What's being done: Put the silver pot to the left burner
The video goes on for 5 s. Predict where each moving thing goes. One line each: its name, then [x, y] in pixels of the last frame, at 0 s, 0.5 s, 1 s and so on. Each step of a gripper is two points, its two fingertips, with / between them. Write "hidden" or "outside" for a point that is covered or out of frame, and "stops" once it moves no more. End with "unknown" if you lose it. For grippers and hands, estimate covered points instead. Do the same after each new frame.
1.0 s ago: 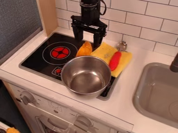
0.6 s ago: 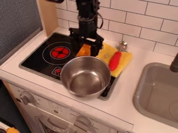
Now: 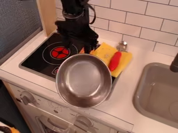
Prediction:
silver pot: [84, 81] [88, 82] [89, 81] [90, 81] [91, 81] [91, 81] [99, 83] [99, 49] [75, 32] [66, 33] [66, 36]
black robot gripper: [67, 48]/[87, 54] [74, 52]/[96, 58] [67, 54]/[89, 58] [67, 55]/[90, 61] [64, 70]/[85, 78] [62, 81]/[78, 89] [71, 83]/[77, 85] [73, 44]/[77, 47] [52, 31]/[57, 33] [44, 34]/[49, 34] [46, 39]/[51, 37]

